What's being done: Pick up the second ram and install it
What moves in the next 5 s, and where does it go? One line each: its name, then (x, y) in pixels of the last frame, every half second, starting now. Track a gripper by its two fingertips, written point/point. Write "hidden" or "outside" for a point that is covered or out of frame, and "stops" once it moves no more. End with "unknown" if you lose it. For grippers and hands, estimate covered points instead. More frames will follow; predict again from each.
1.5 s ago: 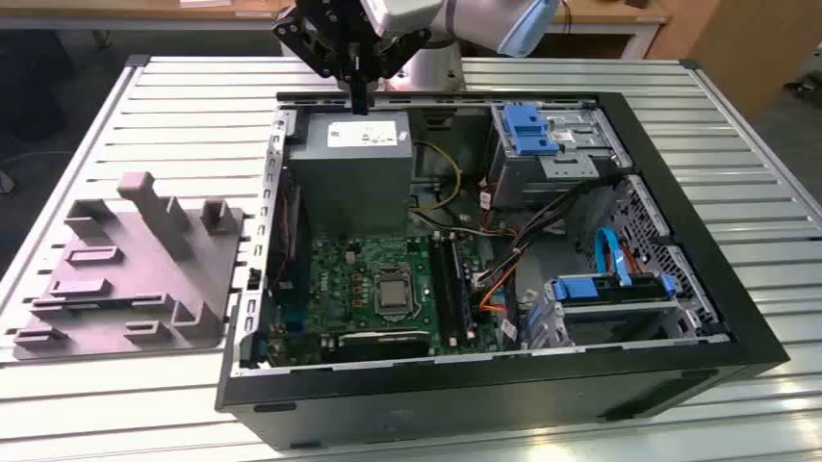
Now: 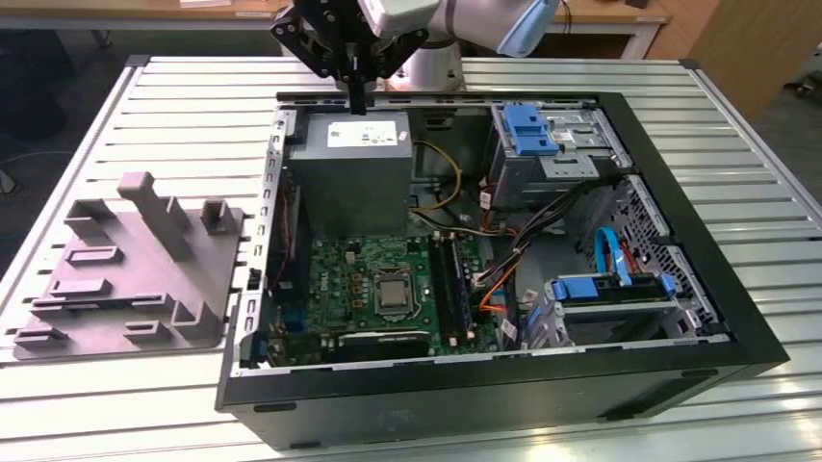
gripper: (363, 119)/(363, 119) (356, 119)/(356, 119) (345, 120)/(345, 120) (334, 120)/(334, 120) (325, 121)/(325, 121) (318, 121)/(318, 121) (314, 121)/(313, 121) (311, 122)/(311, 122) (308, 122)/(308, 122) (303, 122)/(303, 122) (298, 122)/(298, 122)

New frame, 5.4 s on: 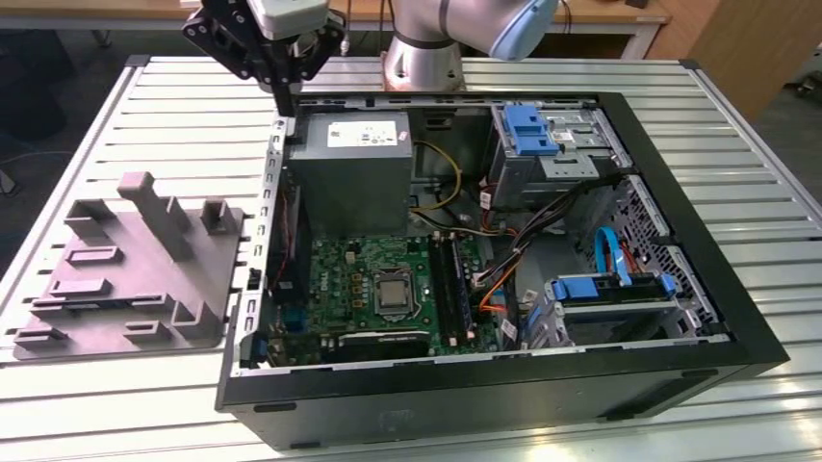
gripper: (294, 123)/(294, 123) (289, 123)/(289, 123) (285, 123)/(284, 123) (279, 124)/(279, 124) (274, 124)/(274, 124) (268, 125)/(268, 125) (261, 125)/(261, 125) (253, 126)/(252, 126) (245, 126)/(245, 126) (237, 127)/(237, 127) (229, 127)/(229, 127)

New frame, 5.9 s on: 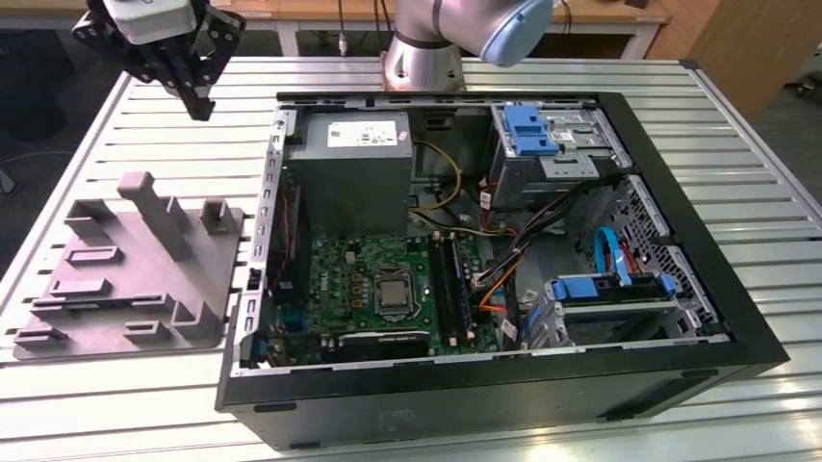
gripper: (210, 128)/(210, 128) (201, 129)/(201, 129) (184, 131)/(184, 131) (168, 133)/(168, 133) (153, 134)/(153, 134) (136, 136)/(136, 136) (119, 140)/(119, 140) (109, 148)/(109, 148) (100, 155)/(100, 155) (91, 162)/(90, 162) (79, 173)/(79, 173)

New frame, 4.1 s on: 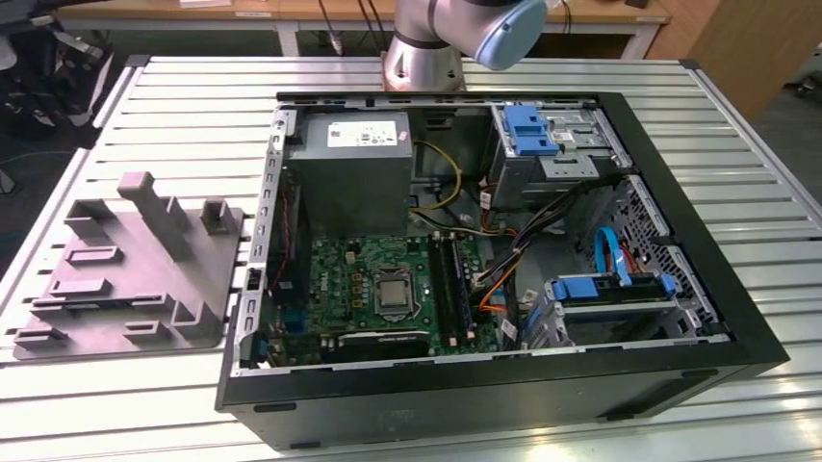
gripper: (98, 156)/(98, 156) (88, 164)/(88, 164) (77, 175)/(77, 175) (67, 187)/(67, 187) (61, 201)/(61, 201) (58, 213)/(58, 213) (53, 223)/(52, 223) (48, 232)/(48, 232) (48, 236)/(48, 236) stops

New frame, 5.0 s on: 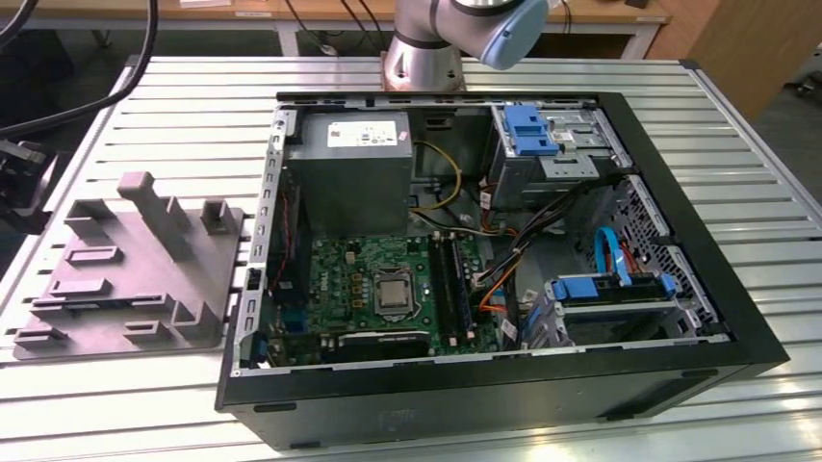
gripper: (49, 241)/(49, 241) (48, 245)/(47, 245) (49, 247)/(49, 247) (53, 256)/(53, 256) (56, 265)/(56, 265) (59, 273)/(58, 273) stops

